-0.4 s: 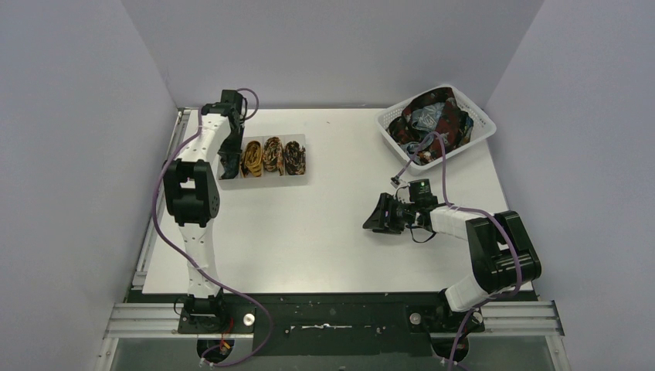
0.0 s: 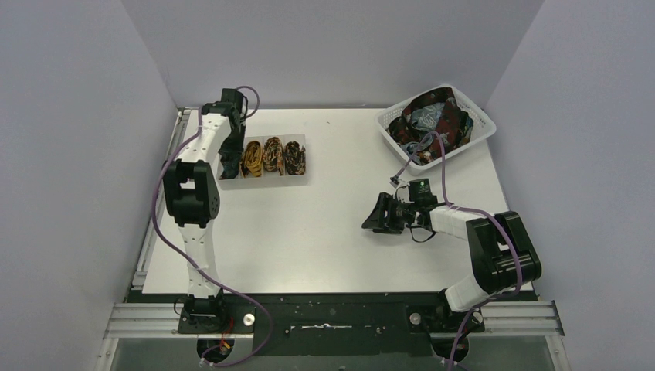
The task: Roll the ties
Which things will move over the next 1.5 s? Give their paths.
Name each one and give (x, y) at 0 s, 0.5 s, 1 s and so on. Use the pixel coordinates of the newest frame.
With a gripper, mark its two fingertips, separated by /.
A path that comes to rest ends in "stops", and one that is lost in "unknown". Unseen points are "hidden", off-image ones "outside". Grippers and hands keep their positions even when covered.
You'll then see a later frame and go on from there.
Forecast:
robot's left gripper: (227, 157)/(233, 158) (209, 143)/(234, 143) (212, 169)/(243, 161) (203, 191)/(235, 179)
robot's right gripper: (363, 226)/(374, 229) (366, 200)/(383, 201) (379, 166)/(407, 165) (403, 145)/(437, 147)

